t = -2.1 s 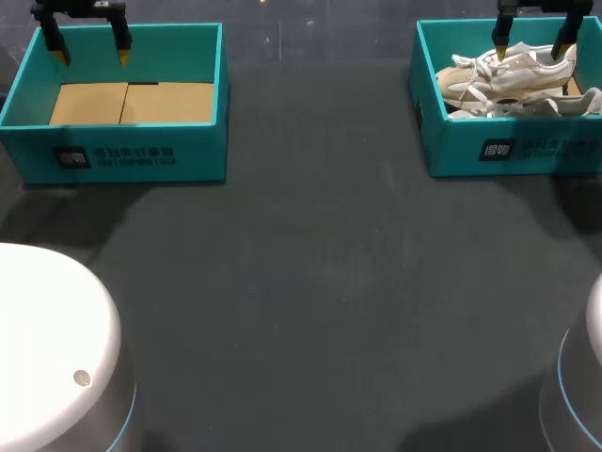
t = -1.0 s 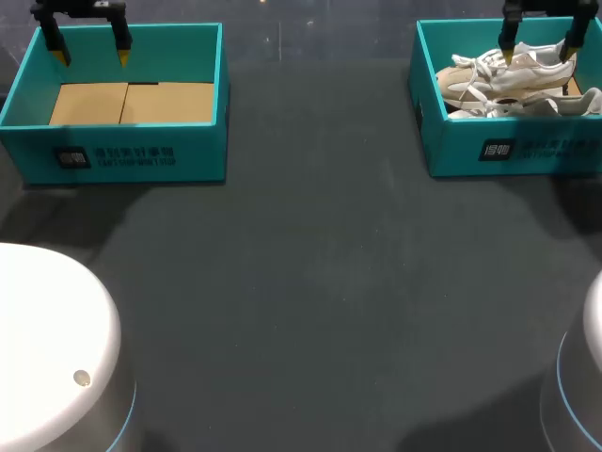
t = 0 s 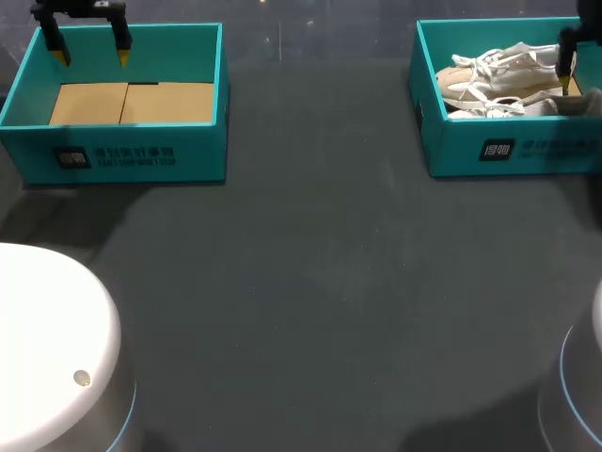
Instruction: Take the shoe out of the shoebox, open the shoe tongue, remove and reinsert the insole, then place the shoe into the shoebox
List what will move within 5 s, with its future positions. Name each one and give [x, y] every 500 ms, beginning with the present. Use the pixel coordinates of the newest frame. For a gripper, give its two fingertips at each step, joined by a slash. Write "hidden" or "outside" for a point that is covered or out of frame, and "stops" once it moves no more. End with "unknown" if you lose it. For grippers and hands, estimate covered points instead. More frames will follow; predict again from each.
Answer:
white sneaker: [527, 117] [527, 117] [527, 117] [527, 117] [526, 115] [529, 103] [535, 86] [541, 66] [540, 39] [515, 45] [466, 76]
robot's right gripper: [566, 90]/outside [574, 104]/outside [576, 115]/outside [573, 126]/outside [586, 127]/[595, 126] [598, 114]/outside outside outside outside outside [552, 78]/[561, 77]

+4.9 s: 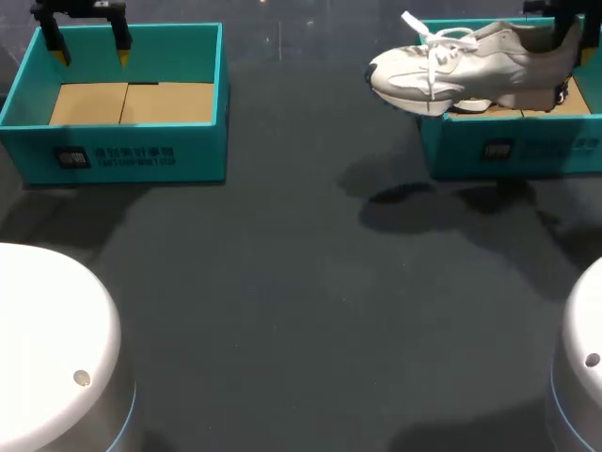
white sneaker: [473, 70] [439, 102] [406, 135] [369, 177] [329, 235] [309, 281] [306, 298] stops
robot's right gripper: [564, 68]/[573, 67] [510, 123]/[518, 123] [487, 149]/[495, 149] [464, 175]/[473, 175] [418, 233]/[426, 233] [406, 269]/[413, 269] [400, 287]/[407, 287] [398, 289]/[405, 289] [376, 284]/[410, 287] [373, 255]/[430, 256] [401, 258]/[454, 238]

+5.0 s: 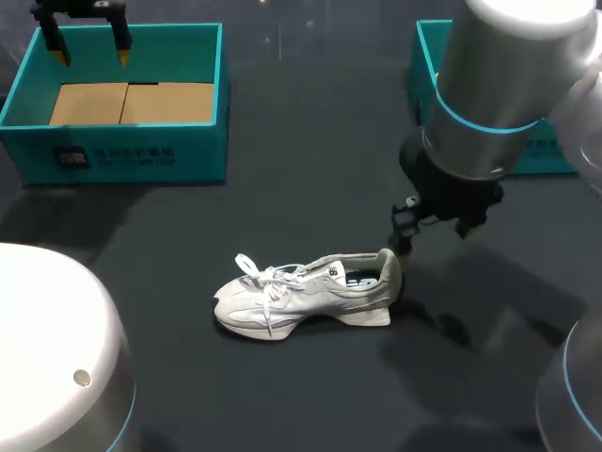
robot's right gripper: [401, 258]/[454, 238] [448, 259]/[482, 224] [485, 275]/[485, 237] [524, 298]/[504, 252] [523, 302]/[507, 252] [506, 301]/[494, 253] [488, 301]/[477, 255] [475, 301]/[468, 257] [441, 310]/[437, 266] [415, 310]/[413, 267] [394, 309]/[392, 267]

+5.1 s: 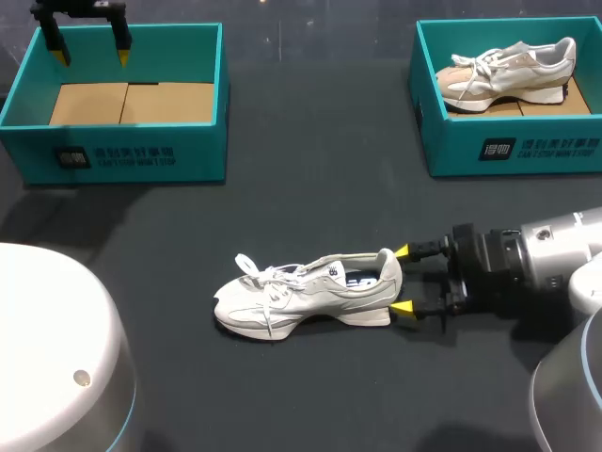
robot's left gripper: [72, 64]/[122, 63] [72, 64]/[122, 63] [72, 64]/[122, 63] [72, 64]/[122, 63] [72, 64]/[122, 63] [72, 64]/[122, 63] [72, 64]/[122, 63] [114, 86]/[166, 84] [140, 112]/[194, 112] [161, 131]/[216, 129] [214, 208]/[272, 214]
robot's right gripper: [392, 310]/[390, 267] [378, 311]/[376, 269] [369, 316]/[365, 274] [362, 317]/[358, 275] [362, 314]/[359, 276] [366, 316]/[365, 278] stops

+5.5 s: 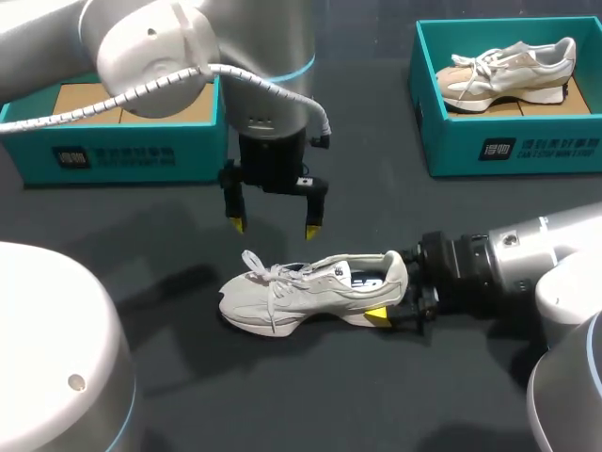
robot's left gripper: [248, 229]/[305, 234] [263, 250]/[321, 247] [296, 260]/[351, 258] [303, 266]/[354, 268] [300, 273]/[349, 281] [294, 272]/[335, 285] [307, 272]/[325, 279] [306, 268]/[308, 269] [269, 262]/[271, 262] [250, 278]/[252, 277] [223, 285]/[245, 284]

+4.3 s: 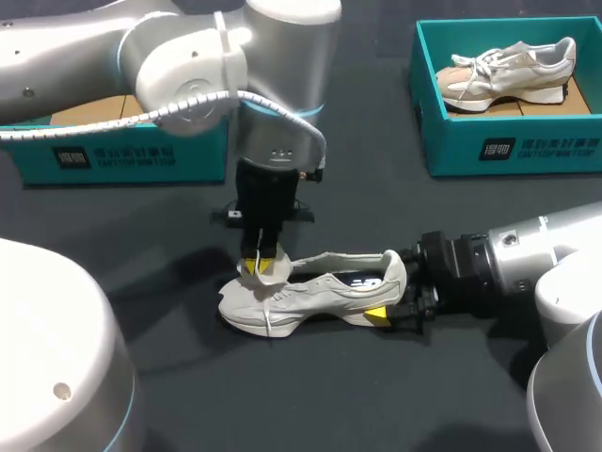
robot's left gripper: [255, 269]/[257, 269] [233, 286]/[247, 285] [213, 289]/[239, 290] [230, 261]/[262, 263] [258, 233]/[293, 239] [305, 229]/[318, 236] [324, 234]/[324, 234] [337, 244]/[337, 245] [347, 264]/[347, 264] [348, 270]/[348, 270] [352, 289]/[352, 289]

